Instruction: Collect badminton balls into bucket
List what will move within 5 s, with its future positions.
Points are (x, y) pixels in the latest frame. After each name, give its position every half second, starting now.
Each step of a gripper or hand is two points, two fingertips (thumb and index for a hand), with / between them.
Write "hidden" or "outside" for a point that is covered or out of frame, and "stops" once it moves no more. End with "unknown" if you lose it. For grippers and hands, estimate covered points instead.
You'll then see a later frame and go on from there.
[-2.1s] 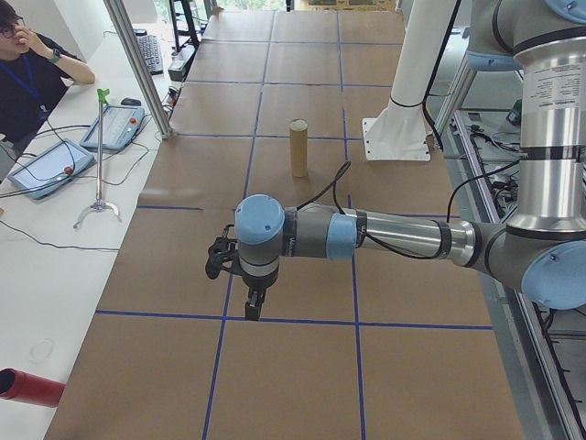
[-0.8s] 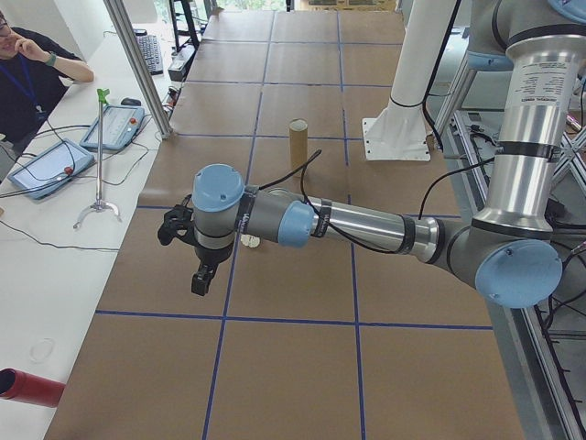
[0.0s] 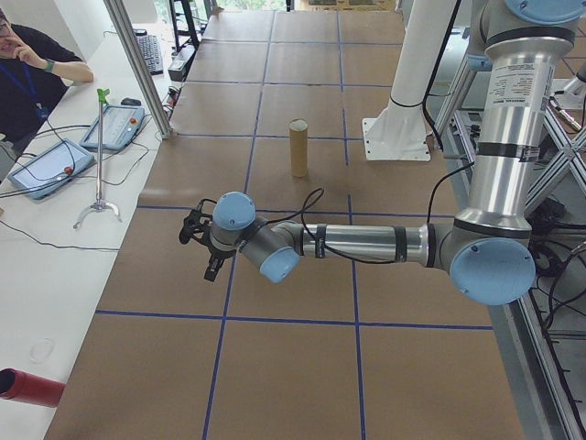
white shuttlecock: hidden hidden hidden hidden (250, 239) (249, 231) (249, 224) (248, 216) (253, 189) (258, 162) (270, 134)
black robot gripper: (209, 280)/(213, 273) (223, 271)/(227, 263) (237, 262)/(241, 253) (244, 253)/(247, 246) (247, 244)/(250, 238) (249, 237)/(251, 230) (250, 229)/(251, 222) (251, 221)/(252, 214) (254, 192)/(257, 184) (257, 162)/(263, 155) (267, 133)/(274, 126)
person's hand with wristwatch: (14, 55)/(6, 38) (15, 54)/(5, 33) (15, 53)/(5, 28) (15, 53)/(5, 26) (15, 53)/(6, 26) (15, 53)/(6, 25) (15, 53)/(6, 25) (15, 52)/(6, 25) (14, 52)/(5, 29) stops

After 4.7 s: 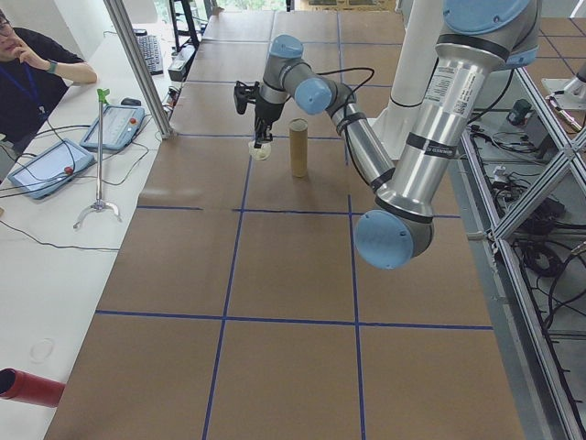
white shuttlecock: (260, 149) (279, 120) (290, 110) (294, 113) (296, 119) (298, 125) stops
black robot gripper: (258, 148)/(266, 140) (276, 119)/(283, 112) (286, 110)/(293, 102) (290, 112)/(296, 104) (291, 114)/(291, 107) (293, 115)/(286, 109) (263, 160)/(256, 154) (233, 206)/(225, 200) (213, 257)/(207, 251) (240, 331)/(242, 325) (248, 344)/(251, 338)
person's hand with wristwatch: (13, 51)/(2, 34) (17, 47)/(9, 31) (18, 44)/(12, 28) (18, 42)/(13, 26) (20, 41)/(15, 26) (22, 40)/(16, 26) (24, 37)/(18, 24) (25, 34)/(19, 23) stops

